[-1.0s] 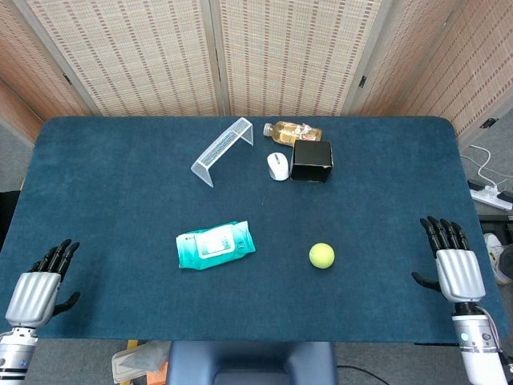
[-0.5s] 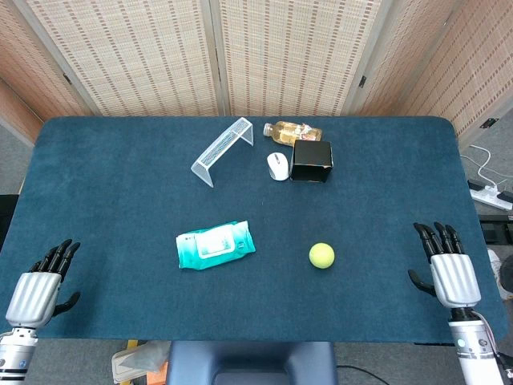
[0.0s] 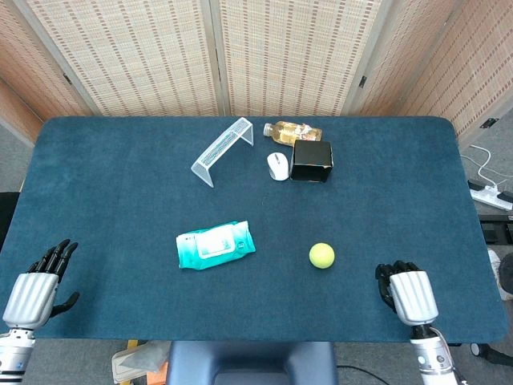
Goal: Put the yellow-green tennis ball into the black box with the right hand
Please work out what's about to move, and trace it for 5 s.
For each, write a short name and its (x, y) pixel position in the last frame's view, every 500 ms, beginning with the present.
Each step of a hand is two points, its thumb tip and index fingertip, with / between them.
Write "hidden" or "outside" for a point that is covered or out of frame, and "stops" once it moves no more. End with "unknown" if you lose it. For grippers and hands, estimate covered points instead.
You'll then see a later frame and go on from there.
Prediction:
yellow-green tennis ball: (321, 255) (321, 255) (321, 255) (324, 241) (326, 225) (329, 213) (326, 200) (323, 191) (317, 183) (310, 176) (306, 169)
right robot hand: (381, 279)/(380, 270) (340, 276)/(347, 282) (325, 271)/(332, 275) (326, 253)/(332, 257) (325, 236)/(331, 240) (327, 223)/(332, 226) (320, 210)/(325, 213) (315, 203)/(319, 205) (310, 195)/(313, 197) (311, 194)/(312, 189) (312, 199)/(308, 180)

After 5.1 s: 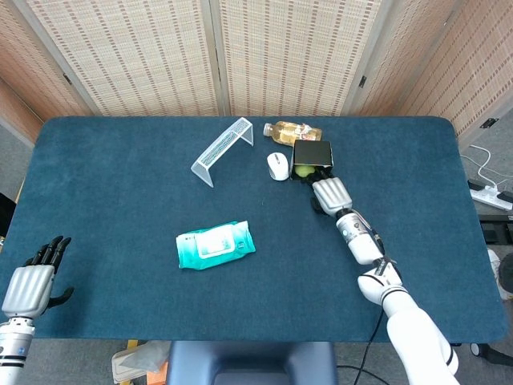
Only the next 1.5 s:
right robot hand: (313, 200)/(307, 178) (312, 213)/(305, 174) (311, 213)/(299, 172) (316, 216)/(305, 179)

